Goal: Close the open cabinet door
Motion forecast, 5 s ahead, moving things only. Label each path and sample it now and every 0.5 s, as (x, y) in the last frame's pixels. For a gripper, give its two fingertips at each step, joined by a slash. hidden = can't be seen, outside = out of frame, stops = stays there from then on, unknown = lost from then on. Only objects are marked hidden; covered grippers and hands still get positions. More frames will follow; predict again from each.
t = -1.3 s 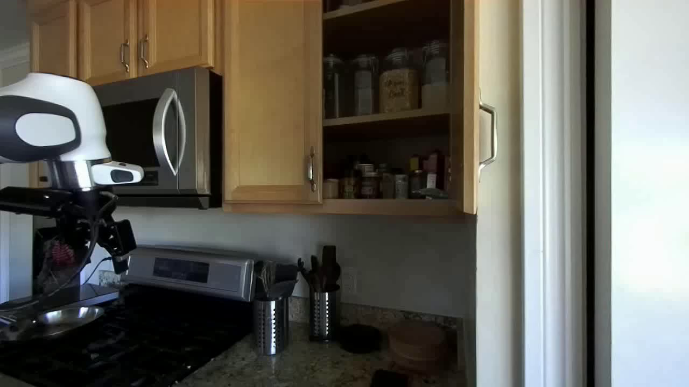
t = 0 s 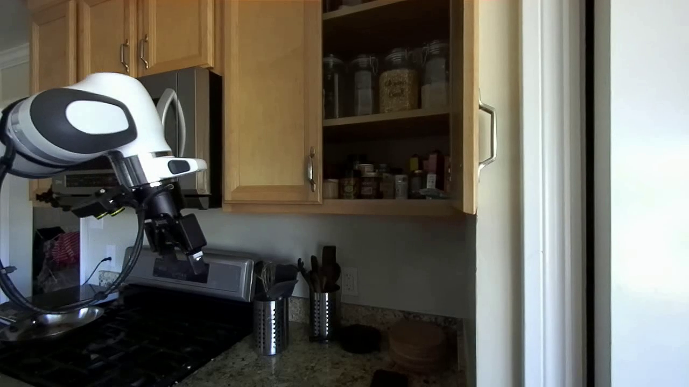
wooden cabinet door with metal handle: (469, 104) (469, 104) (469, 104) (469, 104) (469, 104) (469, 104) (469, 104) (469, 104) (470, 104) (438, 103) (406, 102)
gripper: (199, 271)/(175, 270) (230, 263)/(211, 265) (232, 263)/(213, 265) (299, 253)/(281, 255) (358, 206)/(340, 217) (416, 175)/(396, 199) (469, 176)/(445, 202) (481, 184)/(453, 195) (492, 192)/(451, 196) (452, 198)/(413, 196) (342, 200)/(316, 195)

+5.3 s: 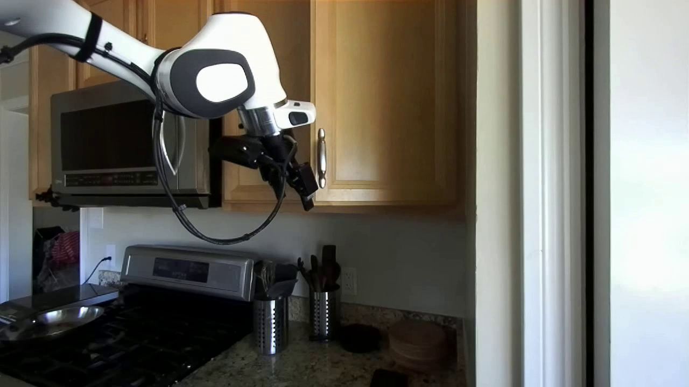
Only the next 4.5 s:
gripper: (309, 209)/(284, 200) (310, 222)/(284, 211) (332, 222)/(321, 215) (334, 204)/(334, 204) (342, 195)/(342, 195) (340, 193)/(340, 193) (334, 195)/(334, 195) (347, 209)/(347, 209) (318, 259)/(316, 257) (287, 289)/(278, 283)

